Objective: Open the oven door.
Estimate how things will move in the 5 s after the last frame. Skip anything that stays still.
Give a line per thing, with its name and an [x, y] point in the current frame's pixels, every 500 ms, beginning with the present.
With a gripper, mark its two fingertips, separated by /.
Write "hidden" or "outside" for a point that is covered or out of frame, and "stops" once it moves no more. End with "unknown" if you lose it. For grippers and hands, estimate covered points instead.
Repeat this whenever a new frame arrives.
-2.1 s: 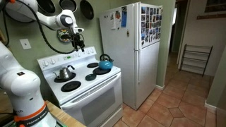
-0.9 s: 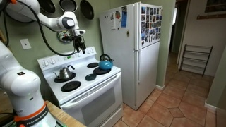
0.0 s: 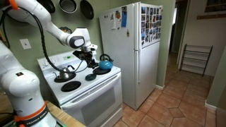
gripper: [94, 69]/[89, 65] [97, 77]/[92, 74] [98, 85]/[93, 81] [99, 86]/[94, 82] [99, 85]/[93, 81] [101, 89]/[95, 85] [103, 91]/[97, 87] [104, 94]/[98, 90] [104, 96]/[98, 92] [104, 97]/[98, 92] [107, 99]/[101, 94]

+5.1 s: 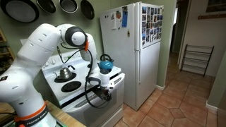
white oven door: [99, 104] [103, 106] stops
gripper: [108, 101]/[102, 96] [115, 108]/[109, 103] [117, 110]/[110, 105] [117, 110]/[110, 105] [117, 109]/[110, 103] [125, 106]/[118, 100] [122, 99]/[115, 93] [118, 96]/[111, 91] [118, 96]/[110, 91] [118, 96]/[110, 91] [121, 91]/[113, 87]

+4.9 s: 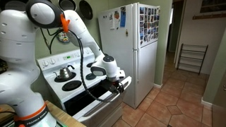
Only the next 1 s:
gripper: [121, 93]/[113, 89] [118, 74]/[109, 72] [108, 60]/[100, 59]

